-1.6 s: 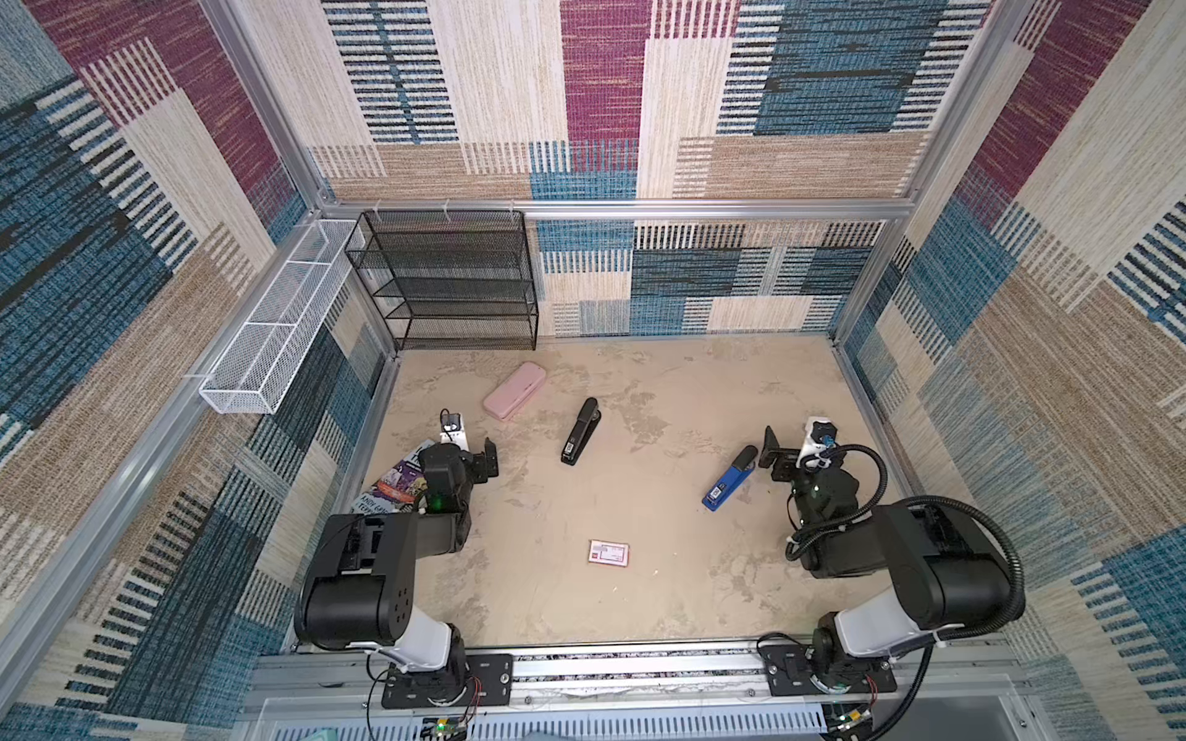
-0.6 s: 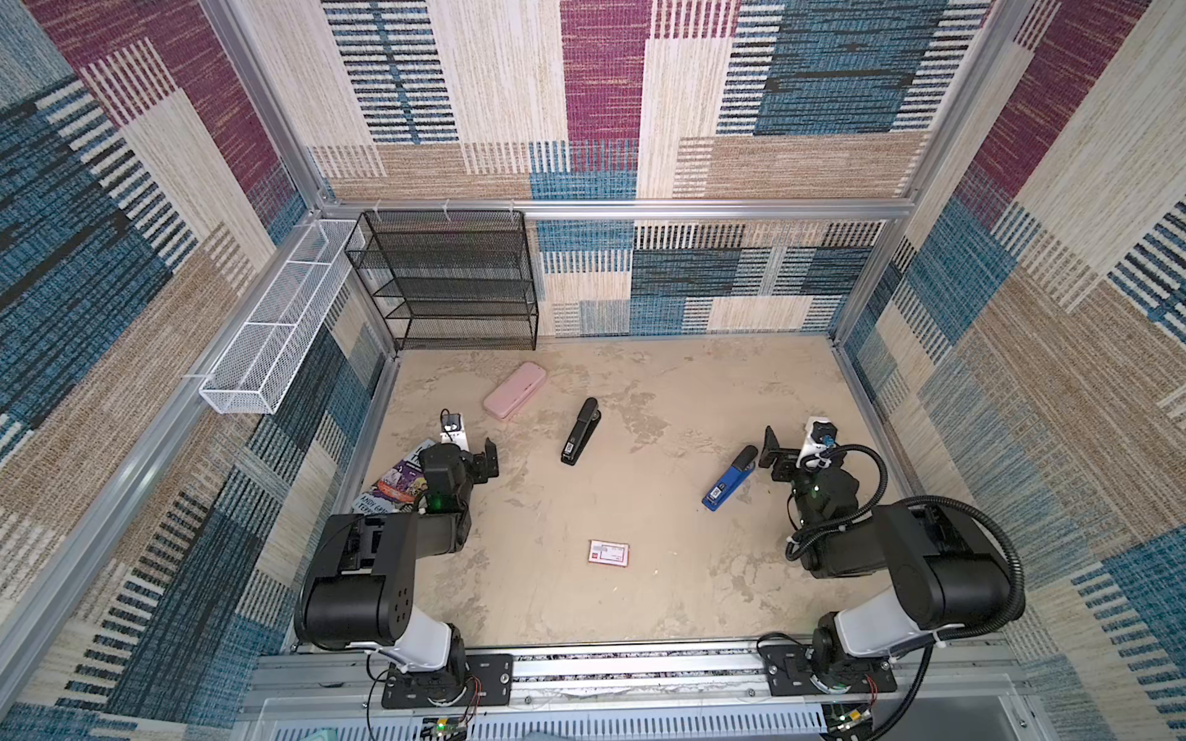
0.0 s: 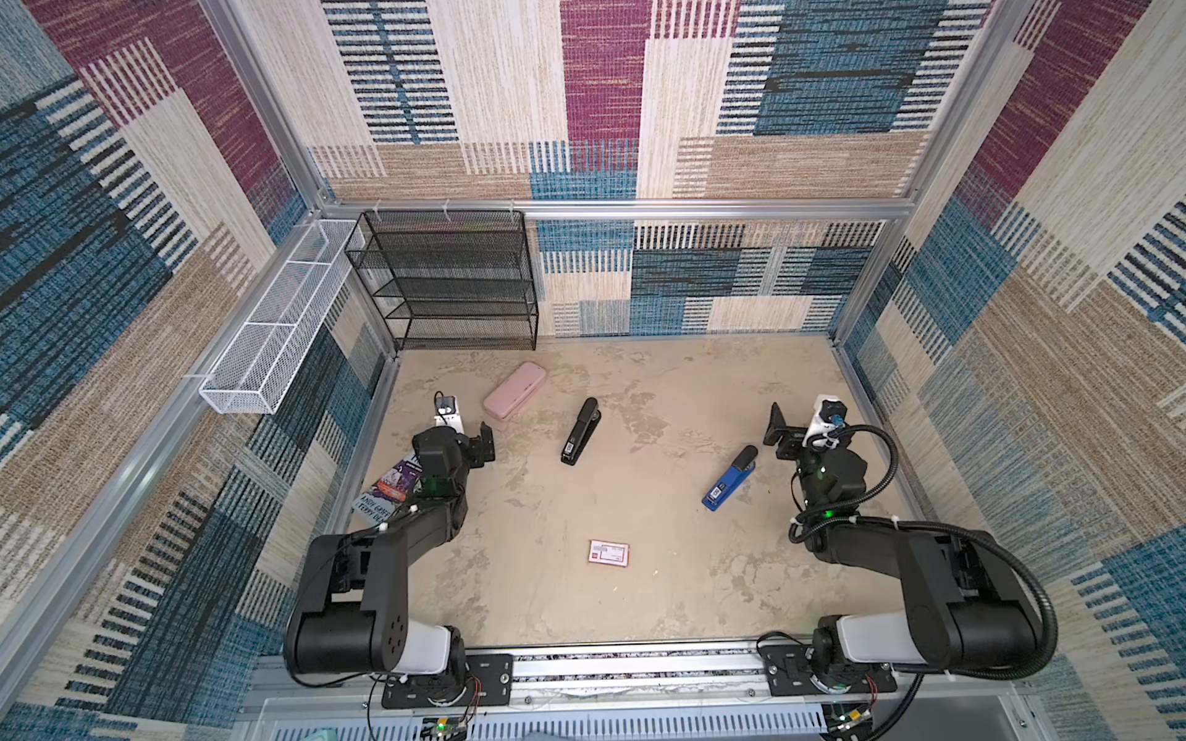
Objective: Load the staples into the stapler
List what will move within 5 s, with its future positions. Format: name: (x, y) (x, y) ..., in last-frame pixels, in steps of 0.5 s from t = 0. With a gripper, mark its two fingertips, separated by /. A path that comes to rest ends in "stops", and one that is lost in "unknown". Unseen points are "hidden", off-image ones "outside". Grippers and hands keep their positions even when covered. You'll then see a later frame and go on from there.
black stapler: (580, 430) (580, 430) (580, 430) (582, 431) (590, 436) (601, 443) stops
robot's left gripper: (434, 430)/(481, 425) (474, 413)/(510, 400) (559, 422)/(585, 418) (570, 404)/(598, 404) (592, 415)/(606, 417) (609, 420)/(620, 424) (614, 425)/(625, 430) (614, 429)/(624, 434) (614, 428)/(625, 433) (606, 430)/(617, 435) (598, 422)/(610, 427)
robot's right gripper: (776, 405)/(825, 410) (771, 387)/(808, 398) (719, 404)/(739, 407) (696, 422)/(715, 423) (690, 429)/(709, 431) (676, 426)/(689, 430) (656, 420)/(663, 426) (635, 417)/(640, 423) (627, 426)/(629, 430) stops

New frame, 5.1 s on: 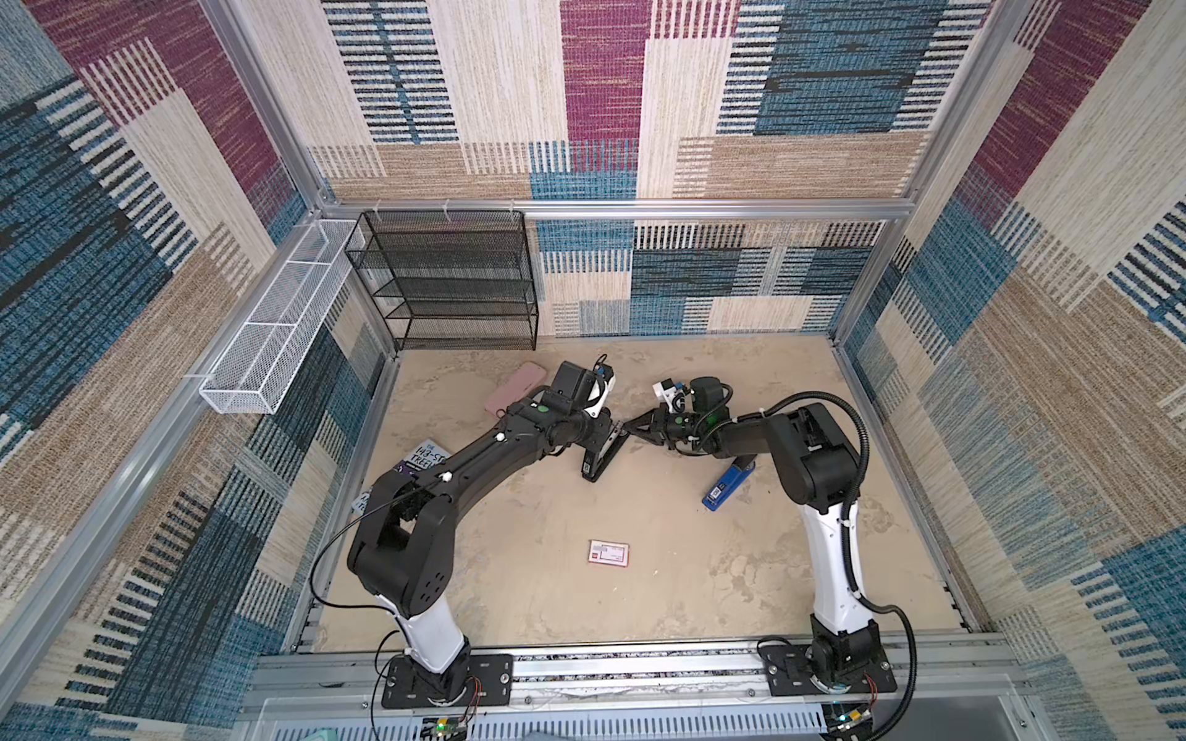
robot's left gripper: (595, 423)/(606, 429) (576, 442)/(589, 447) (565, 473)/(577, 477) (562, 491)/(574, 494) (563, 499)/(576, 501) (539, 518)/(558, 517) (537, 512)/(558, 511) (557, 501)/(577, 501) (592, 506)/(611, 509) (593, 507)/(611, 509) (565, 495)/(582, 497)
robot's right gripper: (629, 425)/(630, 427) (635, 423)/(636, 424) (640, 420)/(641, 422) (642, 420)/(643, 421) (644, 417)/(645, 419) (654, 407)/(655, 409) (655, 405)/(658, 409) (660, 397)/(669, 403) (655, 377)/(666, 383) (640, 382)/(649, 387) (647, 410)/(655, 415)

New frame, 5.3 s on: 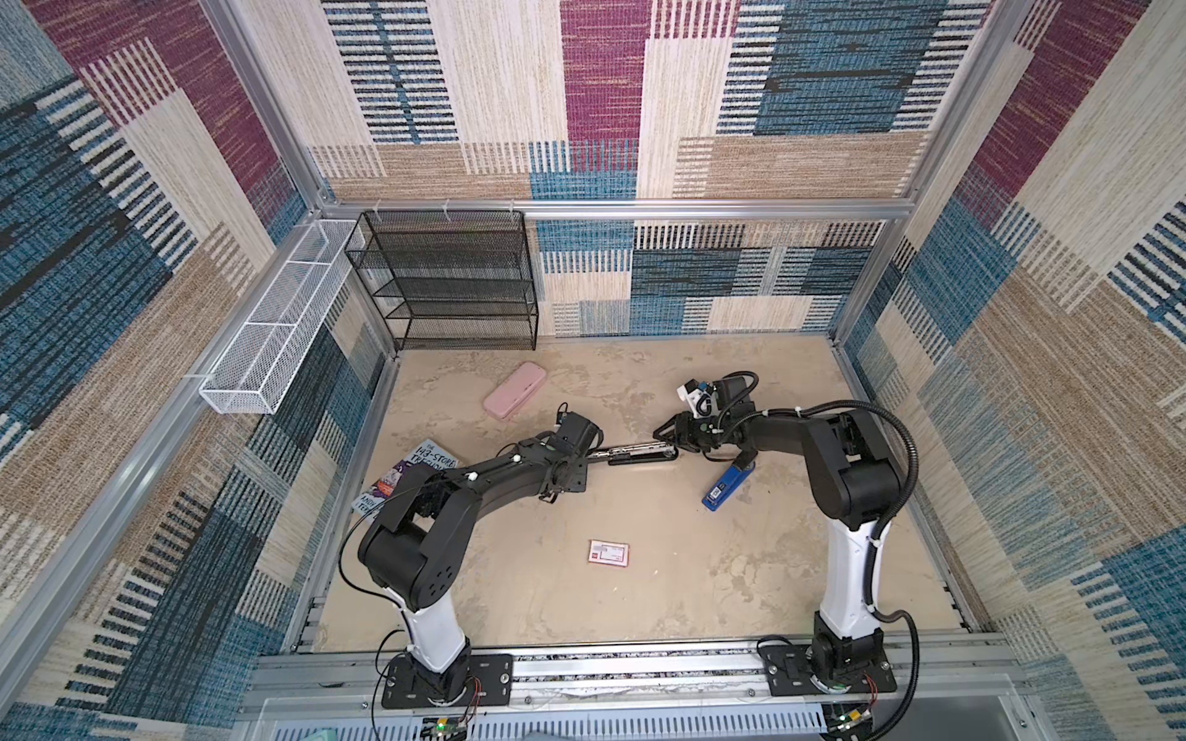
robot's left gripper: (553, 473)/(571, 475) (557, 445)/(574, 446) (566, 436)/(587, 437) (587, 474)/(613, 471) (607, 478)/(634, 474) (612, 466)/(626, 466) (579, 454)/(602, 460) (601, 445)/(627, 451) (696, 441)/(722, 453) (724, 446)/(750, 460) (730, 451)/(747, 462)
robot's right gripper: (654, 435)/(662, 439) (646, 465)/(654, 468) (628, 478)/(637, 481) (638, 468)/(652, 471) (651, 459)/(668, 463) (662, 460)/(679, 464) (672, 452)/(689, 456) (726, 429)/(748, 439) (775, 453)/(794, 473) stops

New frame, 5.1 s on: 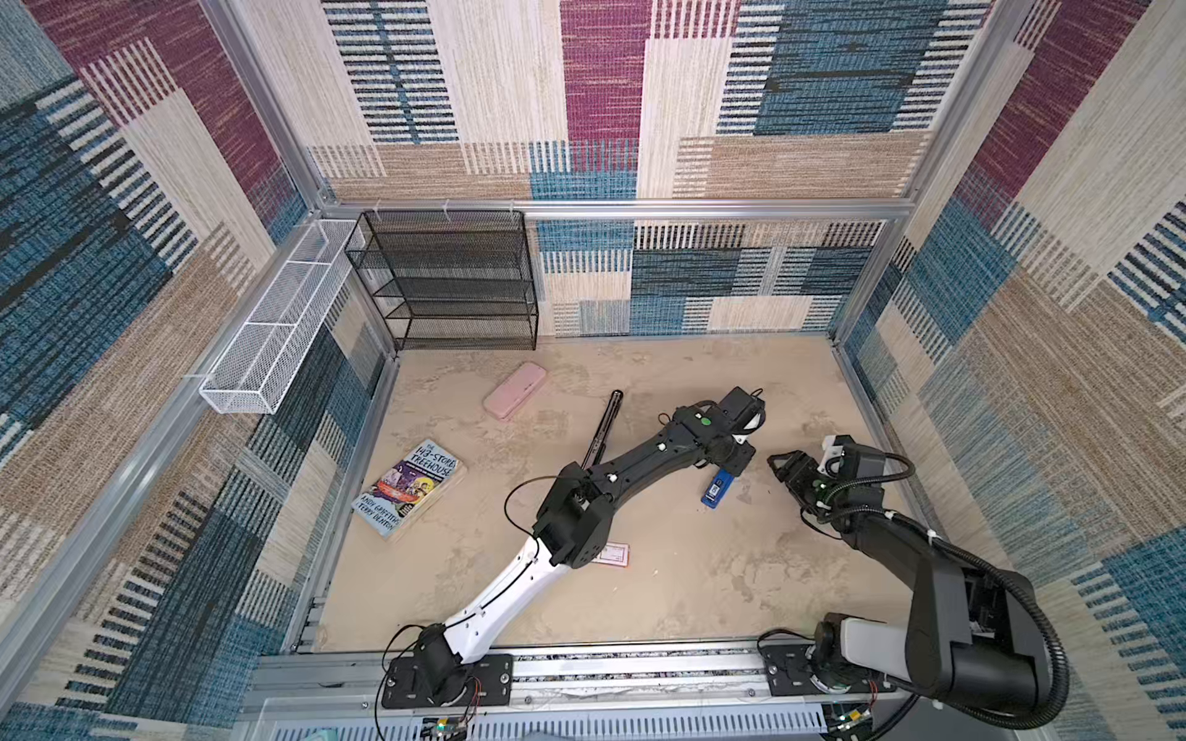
blue stapler: (725, 474) (712, 475) (699, 476) (687, 476) stops
robot's left gripper: (730, 452)/(744, 461) (697, 452)/(712, 466) (705, 445)/(719, 457) (699, 446)/(709, 454) (689, 445)/(699, 453) (686, 438)/(697, 445) (687, 438)/(698, 445) (690, 440)/(701, 446) (669, 434)/(681, 440) (646, 457)/(658, 463) (635, 481)/(646, 487)
robot's right gripper: (770, 459)/(786, 478) (762, 464)/(776, 483) (757, 463)/(771, 480) (727, 466)/(735, 477) (708, 465)/(713, 474) (701, 462)/(704, 472) (700, 456)/(702, 464) (698, 457)/(698, 459) (701, 449)/(702, 450) (719, 443)/(719, 445) (726, 438)/(727, 440)

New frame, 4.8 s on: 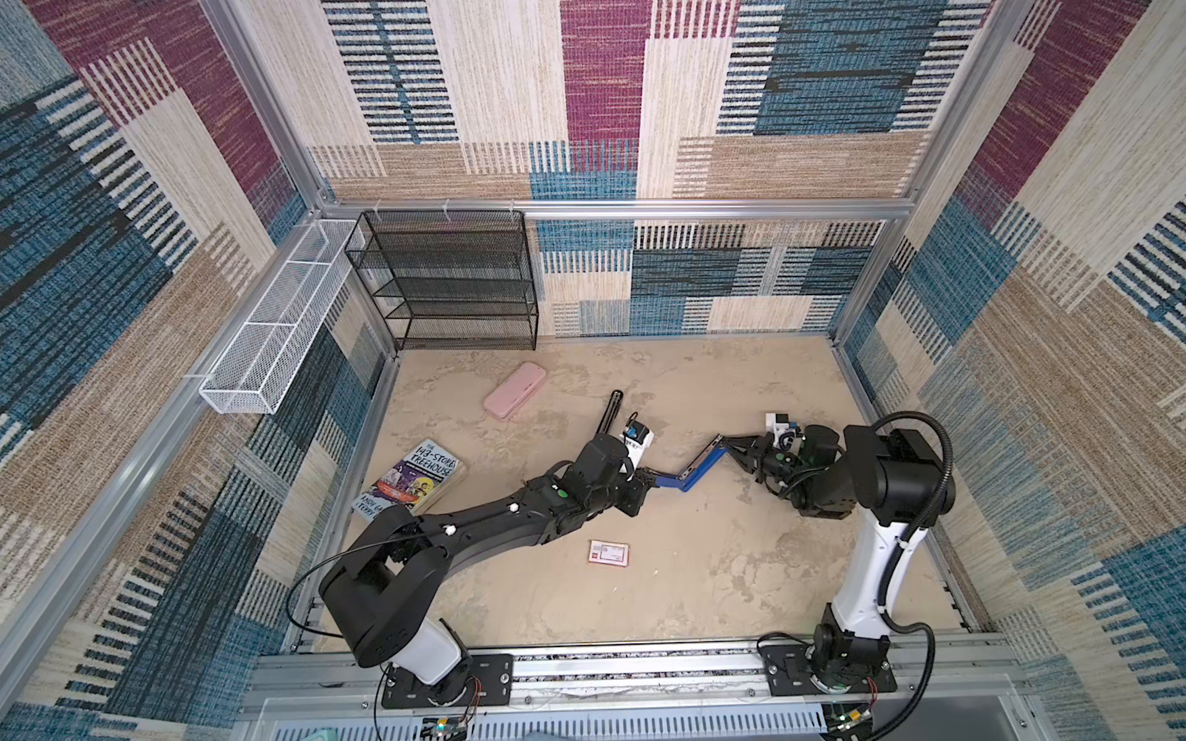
blue stapler: (686, 469) (678, 473) (676, 474) (678, 470) (679, 467) (680, 465) (679, 468) (677, 476) (672, 486) (670, 489) (681, 469)
robot's left gripper: (639, 473)/(650, 479) (626, 497)/(637, 504) (618, 510)/(629, 516) (598, 503)/(615, 511) (593, 488)/(616, 498) (584, 475)/(613, 485) (573, 494)/(602, 500) stops
robot's right gripper: (724, 440)/(724, 442) (728, 438)/(728, 439) (726, 439)/(726, 440) (734, 433)/(735, 442) (749, 422)/(759, 436) (729, 386)/(751, 399) (687, 406)/(710, 416) (688, 430)/(709, 438) (674, 482)/(695, 486) (651, 492)/(668, 490) (665, 471)/(679, 472)

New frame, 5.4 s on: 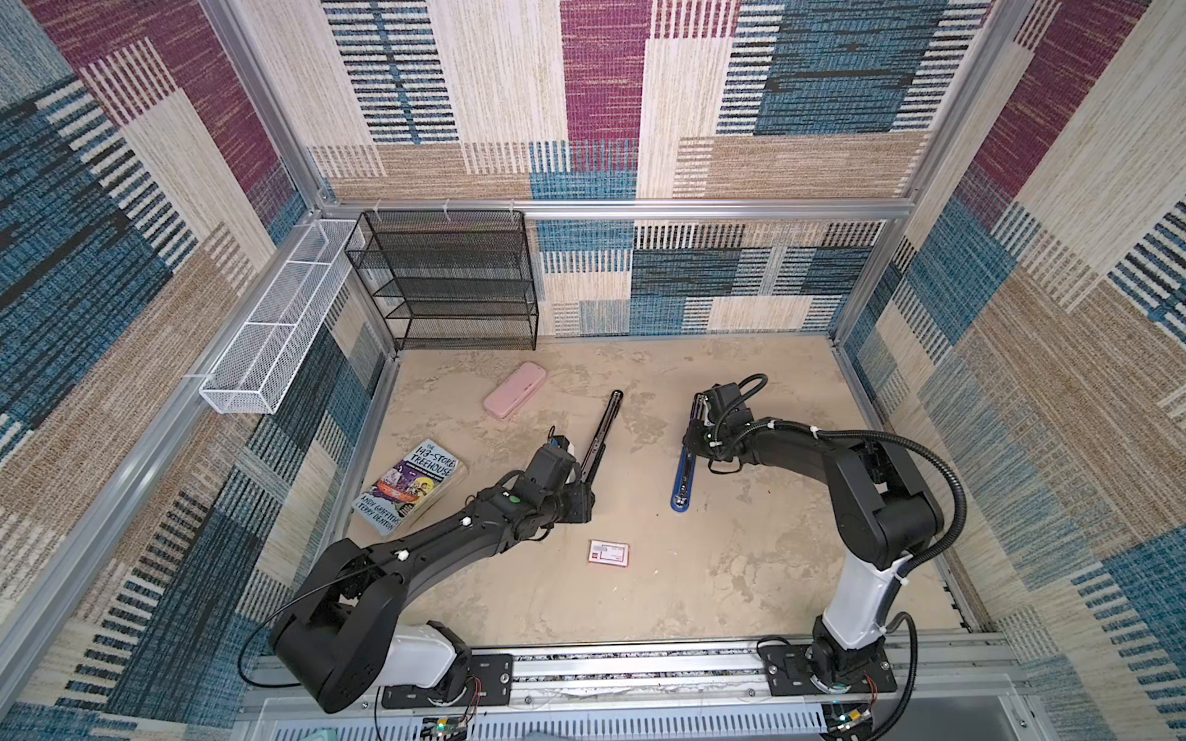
robot's left gripper: (566, 499)/(592, 498) (567, 500)/(594, 500) (568, 520)/(588, 519) (575, 547)/(593, 546) (593, 552)/(598, 552) stops
robot's right gripper: (683, 440)/(696, 443) (679, 416)/(698, 423) (687, 448)/(700, 450) (672, 501)/(683, 501) (667, 513)/(677, 512) (652, 540)/(665, 537) (633, 555)/(643, 552) (637, 550)/(642, 548) (642, 546)/(655, 541) (625, 551)/(645, 543) (626, 551)/(639, 546)

